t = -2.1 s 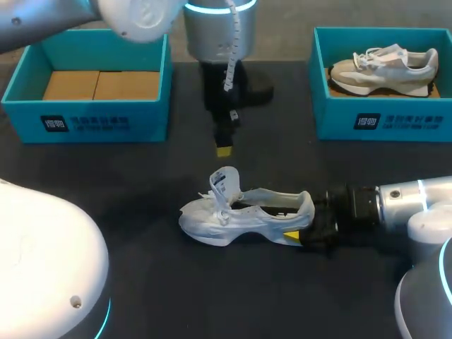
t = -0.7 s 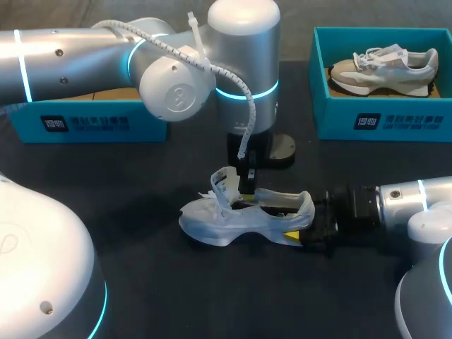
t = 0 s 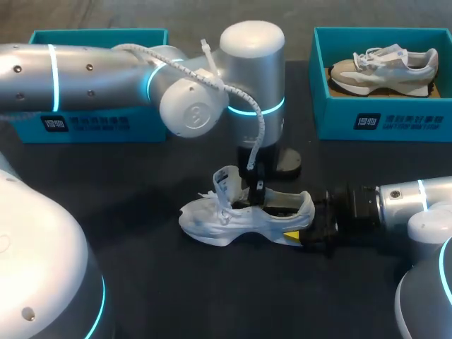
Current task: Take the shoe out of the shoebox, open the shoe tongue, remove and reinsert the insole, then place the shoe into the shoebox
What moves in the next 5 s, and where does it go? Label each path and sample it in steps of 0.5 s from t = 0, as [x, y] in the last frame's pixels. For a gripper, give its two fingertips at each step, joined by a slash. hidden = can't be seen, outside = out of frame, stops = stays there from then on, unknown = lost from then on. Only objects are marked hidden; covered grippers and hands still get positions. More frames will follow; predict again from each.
robot's left gripper: [258, 208]/[258, 209] [258, 224]/[258, 225] [257, 225]/[257, 226] [254, 227]/[254, 228] [256, 224]/[255, 230] [257, 218]/[255, 229] [258, 214]/[257, 223] [259, 211]/[257, 221] [260, 208]/[259, 213] [263, 208]/[262, 211] [260, 210]/[259, 213]

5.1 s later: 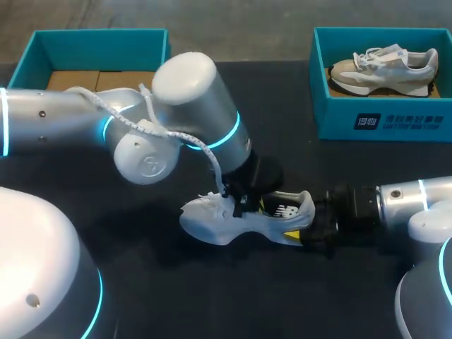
robot's left gripper: [259, 209]/[259, 212] [254, 202]/[253, 202] [248, 197]/[248, 198] [251, 196]/[249, 205] [260, 188]/[256, 202] [268, 189]/[263, 203] [279, 197]/[273, 212] [282, 199]/[275, 215] [280, 196]/[274, 211] [280, 199]/[276, 209] [279, 203]/[279, 204]

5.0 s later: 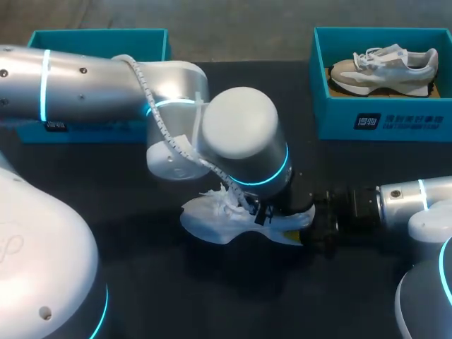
blue and black insole: [245, 210] [245, 210] [246, 209] [247, 207] [252, 205] [255, 209] stops
robot's left gripper: [279, 203]/[279, 204] [276, 200]/[275, 201] [275, 197]/[275, 198] [273, 196]/[273, 197] [280, 192]/[277, 201] [278, 196]/[273, 213] [278, 199]/[273, 216] [273, 199]/[268, 216] [279, 199]/[275, 216] [278, 197]/[276, 214] [281, 193]/[279, 209]

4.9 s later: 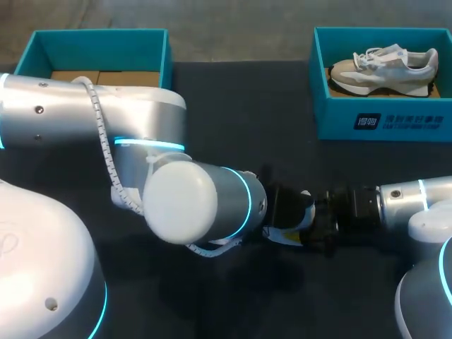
blue and black insole: [257, 210] [258, 208] [263, 203] [275, 193] [291, 179] [297, 159] [295, 135] [294, 111] [300, 94] [307, 76] [309, 70]
robot's left gripper: [280, 193]/[278, 210] [280, 199]/[280, 201] [284, 195]/[284, 197] [296, 182]/[296, 184] [313, 161]/[313, 163] [321, 133]/[321, 135] [318, 96]/[318, 98] [304, 84]/[304, 86] [309, 66]/[309, 68] [315, 36]/[315, 37] [314, 16]/[313, 16]

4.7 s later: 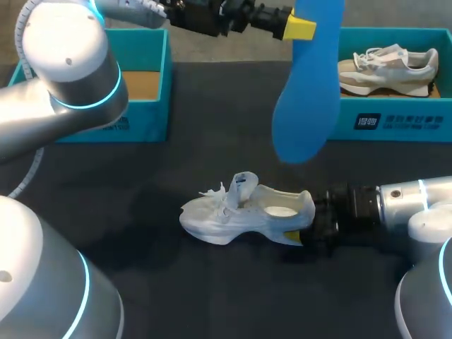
blue and black insole: [309, 69] [309, 71] [309, 69] [312, 62] [315, 56] [315, 53] [307, 62] [298, 72] [291, 81] stops
robot's left gripper: [314, 27]/[314, 28] [313, 17]/[313, 17] [313, 17]/[313, 18] [321, 4]/[321, 5] outside outside outside outside outside stops
robot's right gripper: [285, 233]/[286, 207] [285, 233]/[286, 207] [285, 233]/[286, 207] [285, 233]/[286, 207] [285, 233]/[286, 207] [285, 233]/[286, 207] [285, 233]/[286, 207] [285, 233]/[286, 207] [285, 233]/[286, 207] [293, 235]/[295, 205] [312, 236]/[313, 205]

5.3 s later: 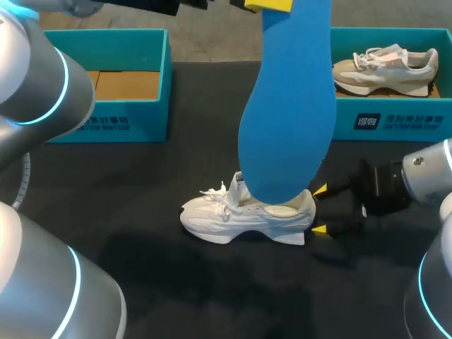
robot's right gripper: [314, 231]/[316, 199] [312, 227]/[313, 194] [306, 224]/[308, 191] [300, 215]/[304, 181] [300, 209]/[307, 175] [300, 209]/[306, 175] [290, 202]/[293, 167] [276, 193]/[276, 159] [266, 194]/[266, 170] [265, 204]/[266, 180] [265, 203]/[265, 189]

